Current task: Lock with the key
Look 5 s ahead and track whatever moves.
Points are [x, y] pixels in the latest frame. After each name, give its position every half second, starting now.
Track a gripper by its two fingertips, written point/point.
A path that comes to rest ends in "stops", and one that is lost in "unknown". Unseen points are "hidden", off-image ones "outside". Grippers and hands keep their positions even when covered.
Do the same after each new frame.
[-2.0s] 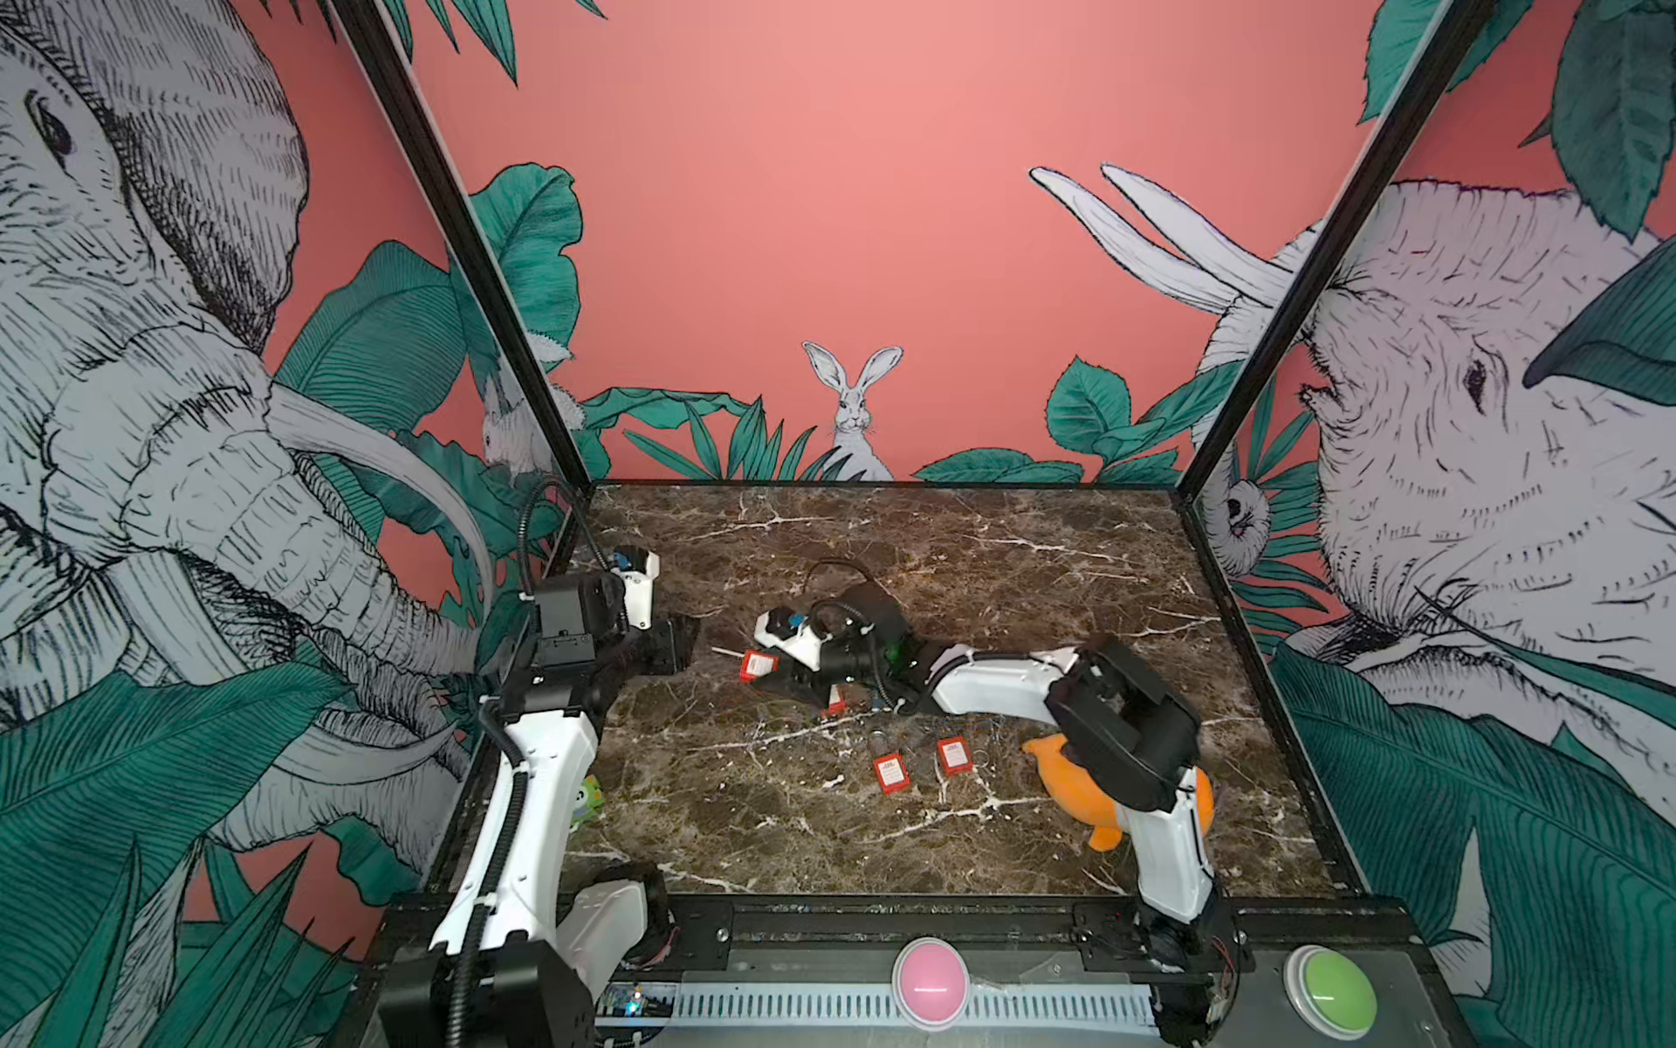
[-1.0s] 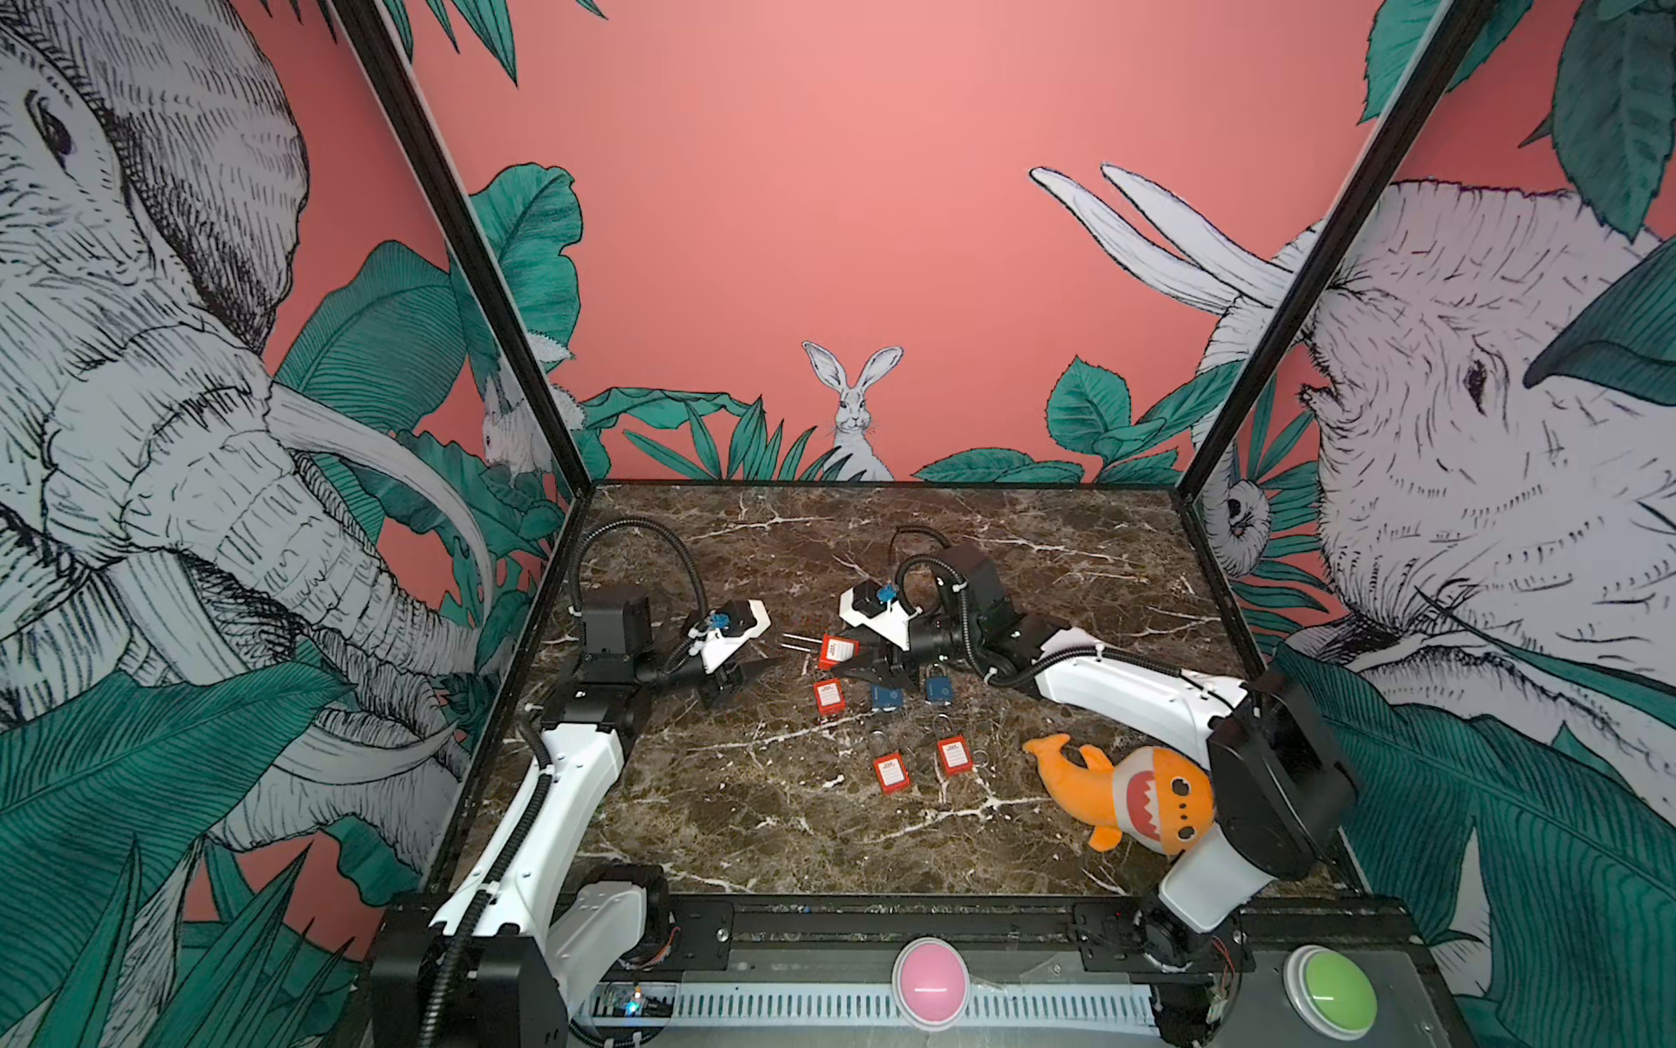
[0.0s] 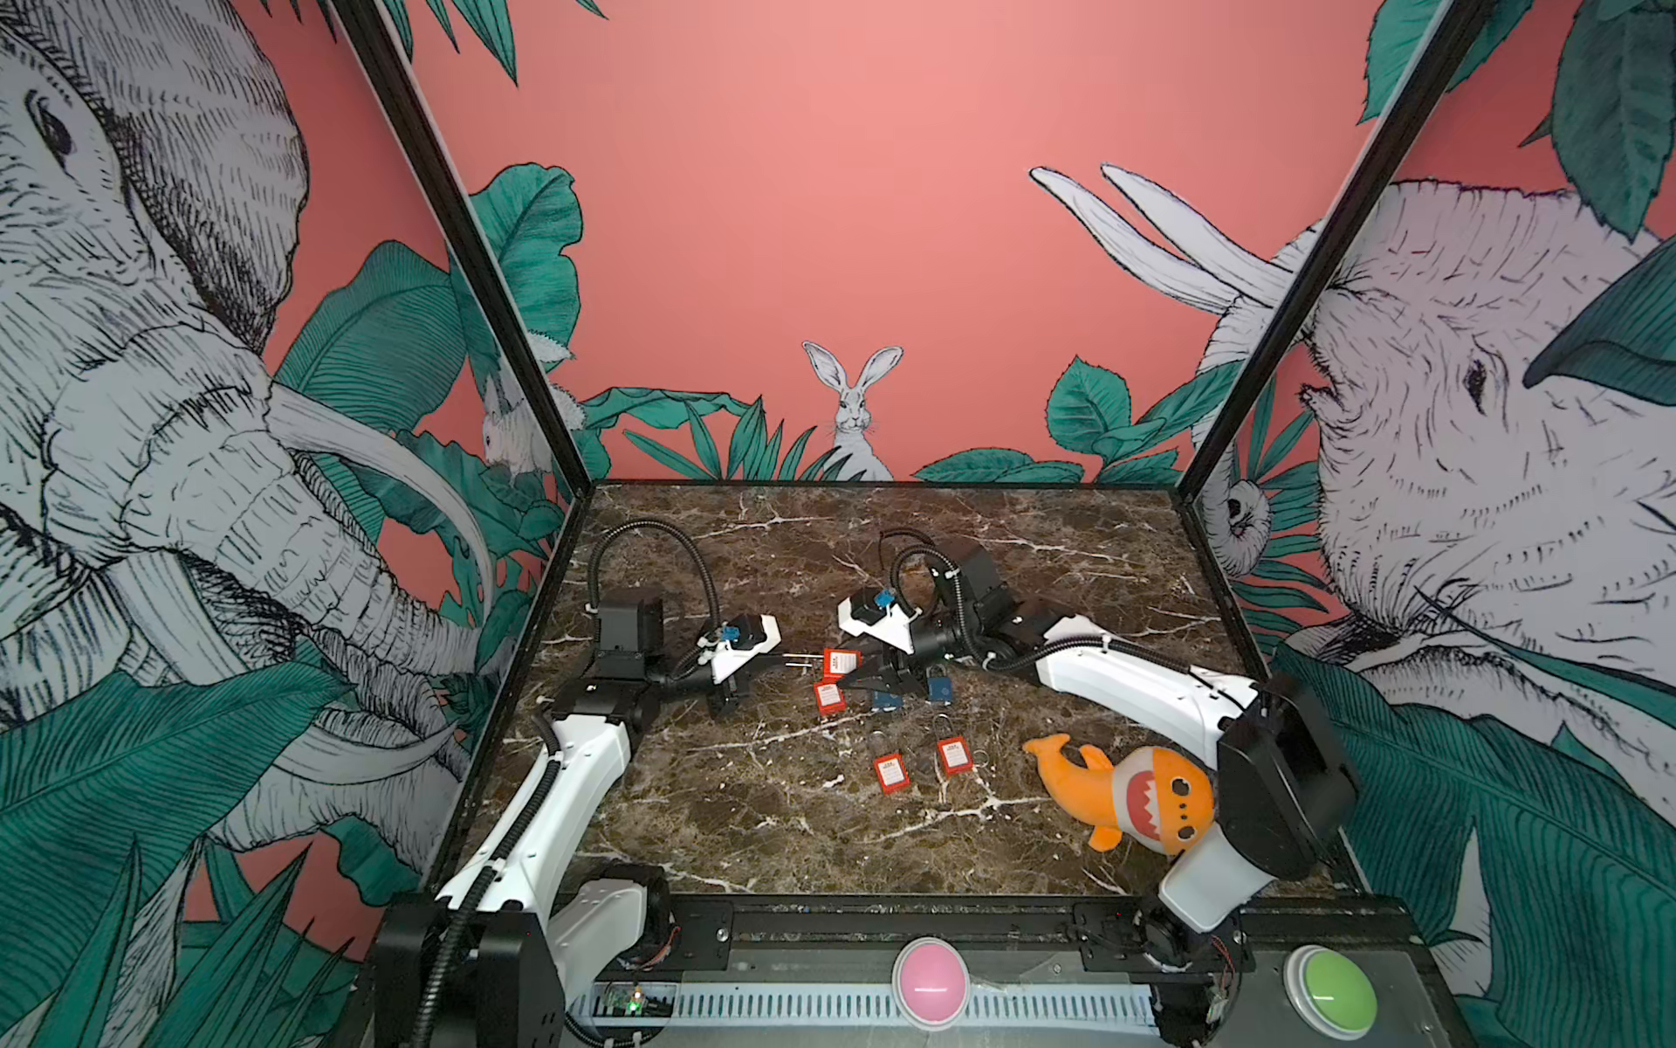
red padlock: [835, 663] [848, 664] [863, 669] [875, 676] [875, 676] [874, 677] [872, 681] [872, 683] [872, 681] [883, 684] [905, 682]
left gripper: [783, 663]/[759, 681] [795, 663]/[775, 682] [812, 667]/[791, 685] [829, 675]/[811, 692] [836, 687]/[820, 697] [838, 689]/[822, 700] [838, 687]/[822, 700] [842, 686]/[828, 700] [855, 684]/[847, 697] [869, 679]/[864, 694] [882, 679]/[879, 690]
right gripper: [854, 665]/[841, 681] [869, 666]/[857, 682] [886, 671]/[876, 689] [895, 676]/[882, 689] [893, 676]/[880, 689] [892, 677]/[879, 690] [888, 681]/[875, 696] [888, 681]/[877, 697] [888, 681]/[877, 697] [902, 682]/[891, 697] [934, 665]/[938, 676]

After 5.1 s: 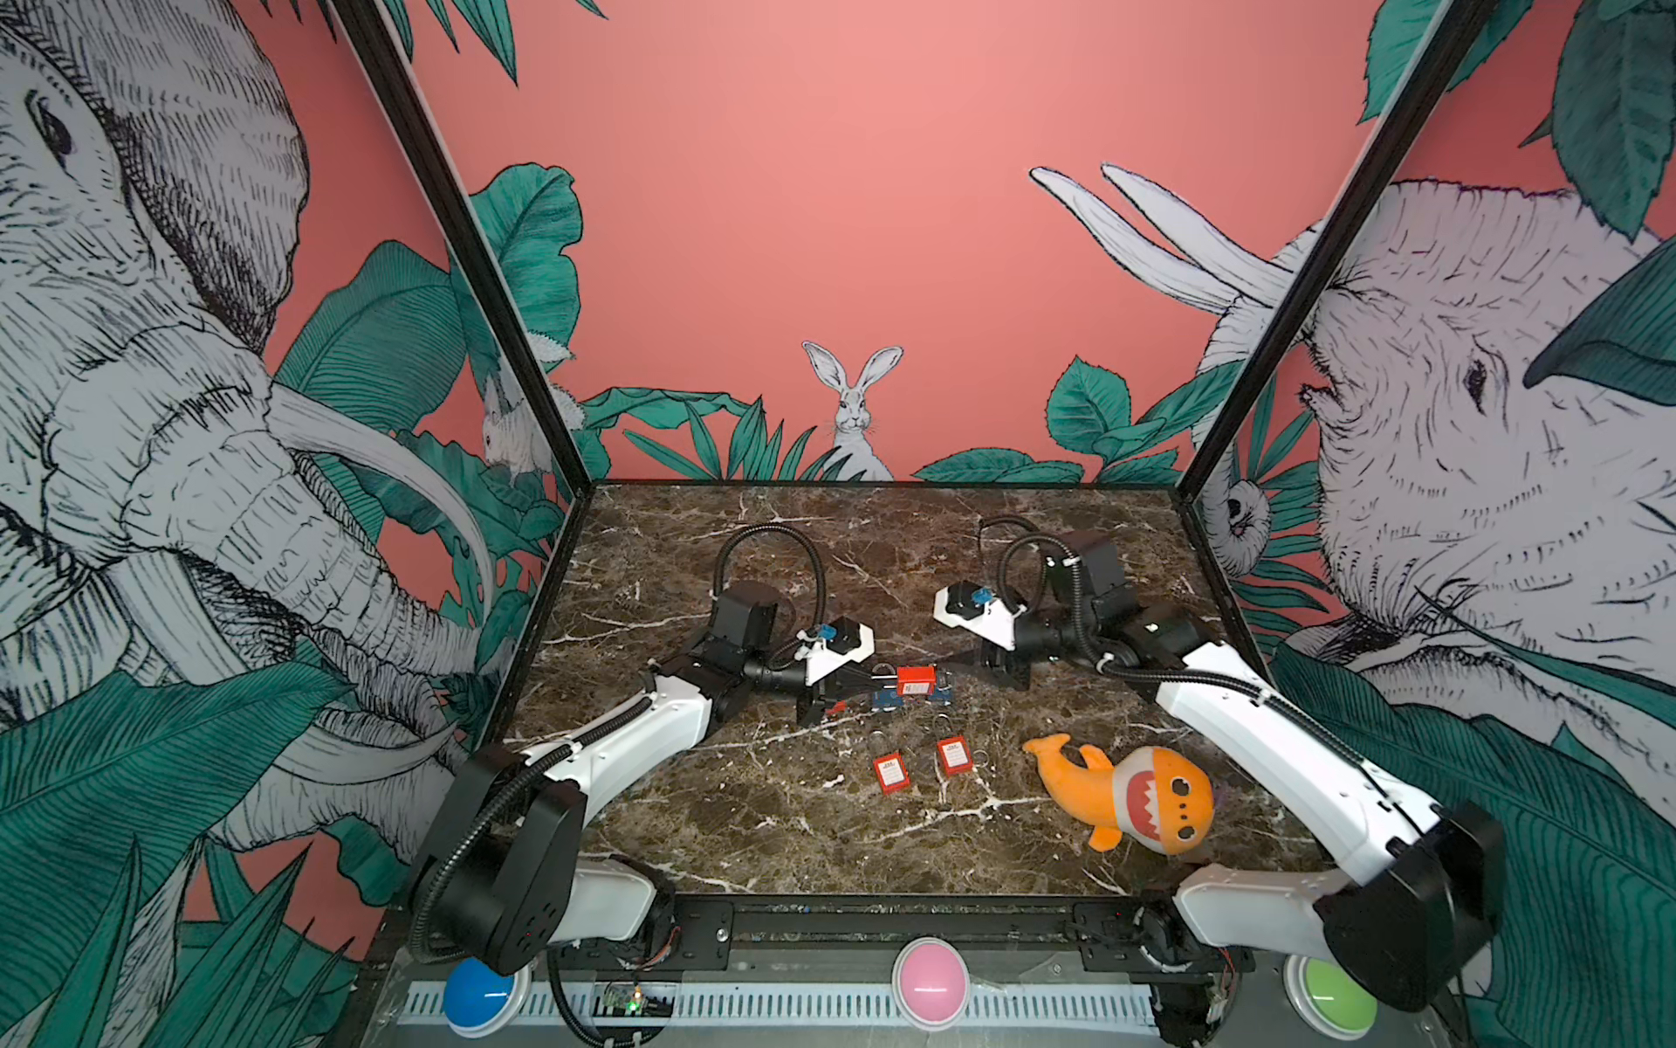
red padlock: [911, 681] [911, 684] [909, 686] [907, 683] [908, 679] [910, 676] [910, 674] [911, 672] [907, 676] [881, 699] [847, 740]
left gripper: [885, 679]/[883, 689] [883, 681]/[880, 692] [883, 684]/[880, 694] [879, 680]/[877, 691] [877, 676]/[875, 687] [876, 673]/[874, 684] [877, 671]/[874, 682] [880, 669]/[877, 679] [876, 671]/[873, 681] [854, 690]/[849, 699] [827, 723]/[819, 730]
right gripper: [943, 660]/[951, 671] [959, 658]/[953, 681] [938, 679]/[938, 692] [936, 677]/[936, 688] [941, 676]/[942, 686] [944, 675]/[946, 685] [939, 672]/[940, 683] [939, 672]/[940, 682] [935, 677]/[937, 685] [948, 681]/[951, 691] [964, 688]/[969, 701]

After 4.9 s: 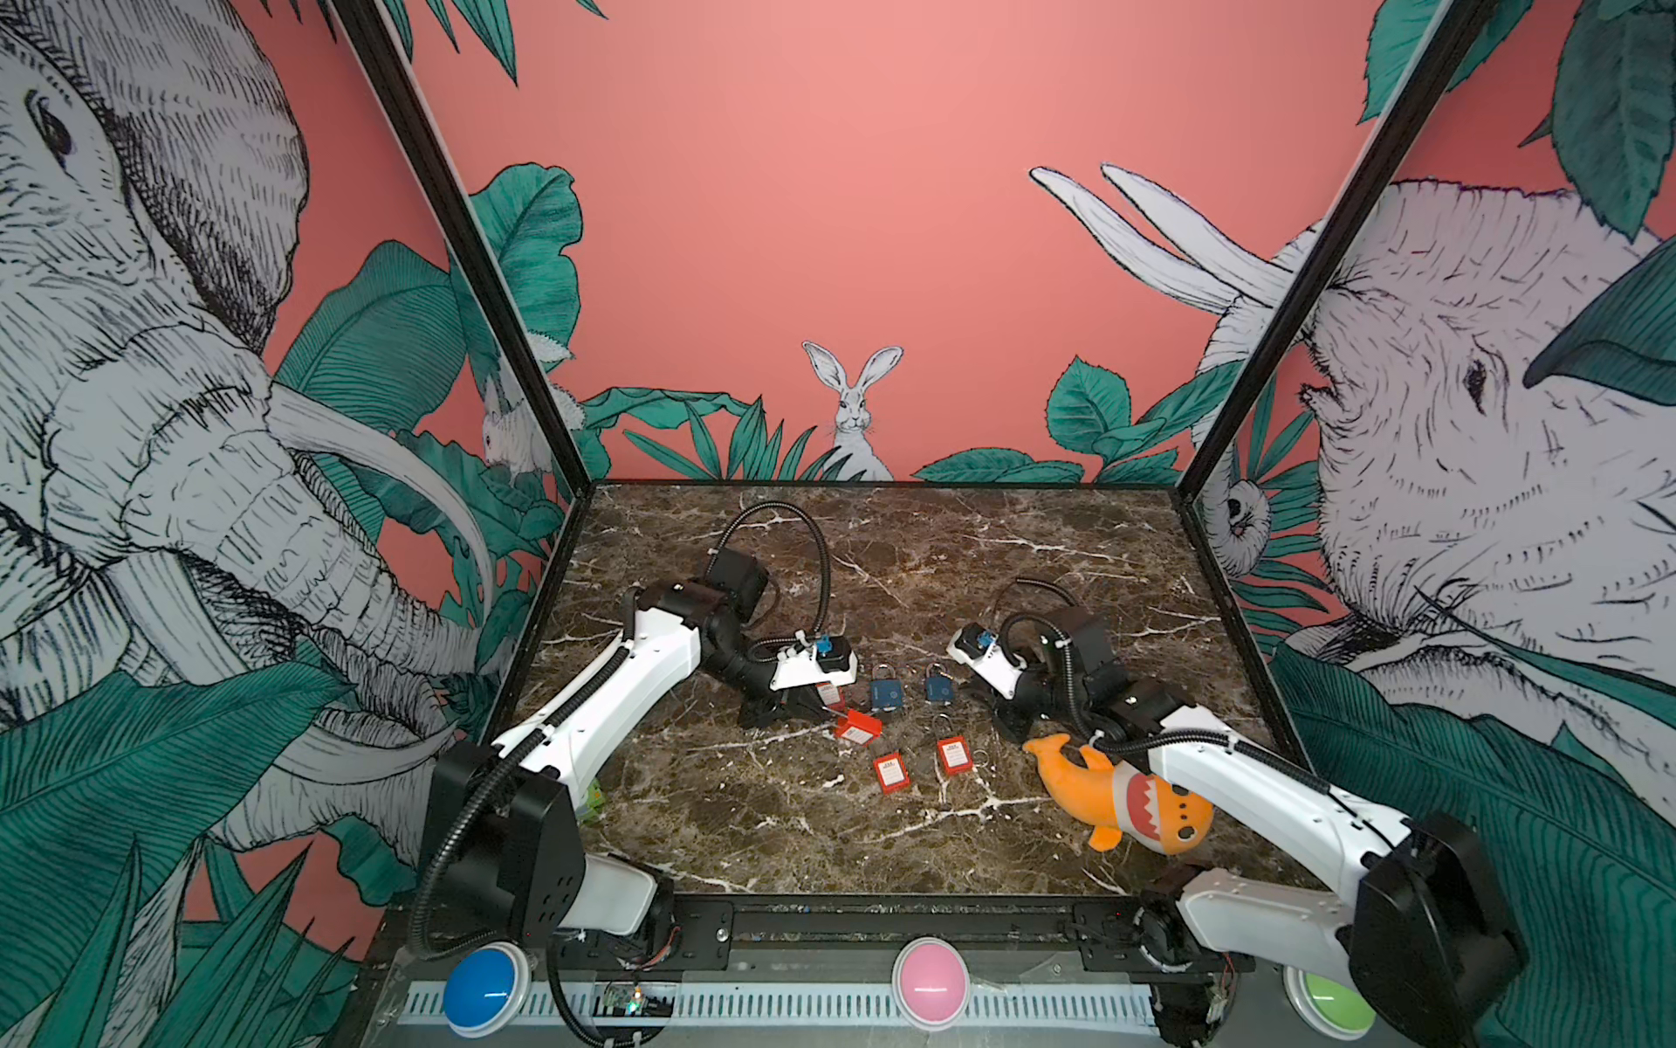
red padlock: [856, 726] [827, 776] [814, 802] stops
left gripper: [835, 713]/[828, 720] [811, 752]/[800, 757] [805, 773]/[794, 778] [813, 768]/[800, 771] [822, 755]/[804, 757] [826, 730]/[800, 732] [807, 714]/[783, 724] [788, 697]/[766, 716] [772, 684]/[751, 711] stops
right gripper: [969, 684]/[974, 697] [954, 700]/[959, 714] [950, 710]/[955, 726] [945, 712]/[951, 727] [941, 721]/[949, 737] [916, 734]/[924, 751] [872, 739]/[882, 757] [828, 743]/[840, 763] [794, 744]/[807, 765] stops

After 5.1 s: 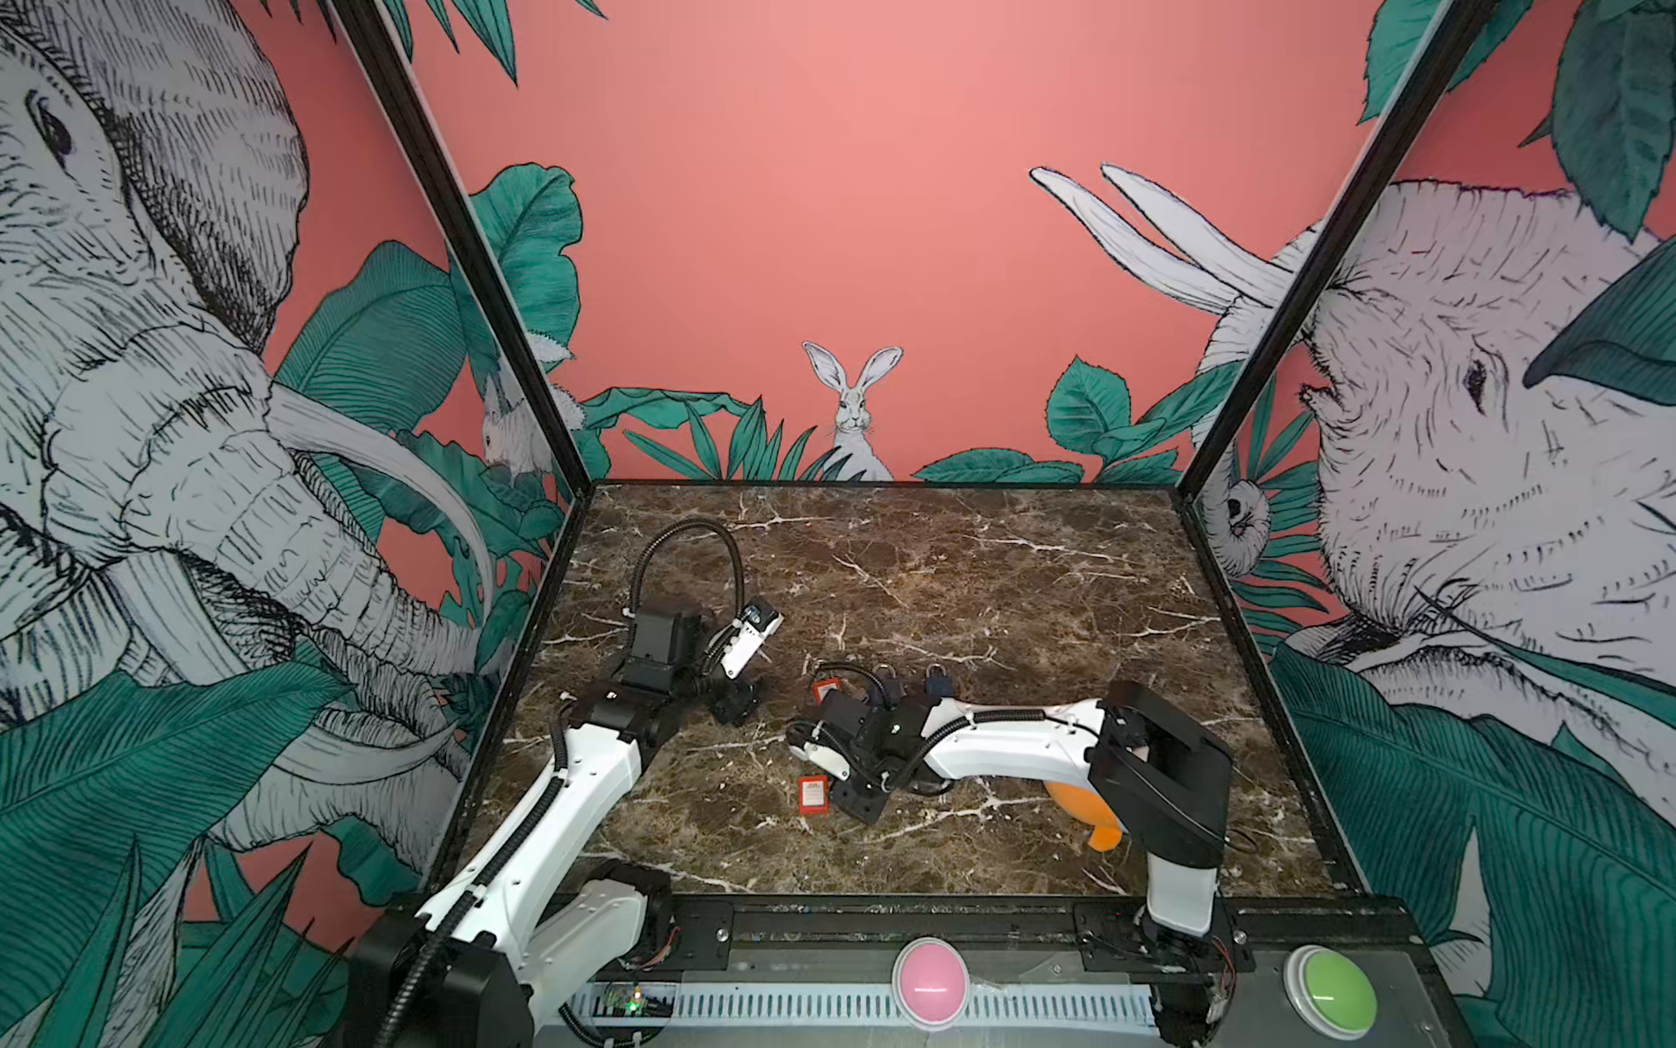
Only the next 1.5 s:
left gripper: [765, 694]/[744, 720] [763, 682]/[739, 714] [724, 668]/[715, 700] [725, 657]/[720, 682]
right gripper: [796, 731]/[807, 755] [834, 727]/[847, 748] [1013, 696]/[1030, 694] [1062, 670]/[1080, 669]

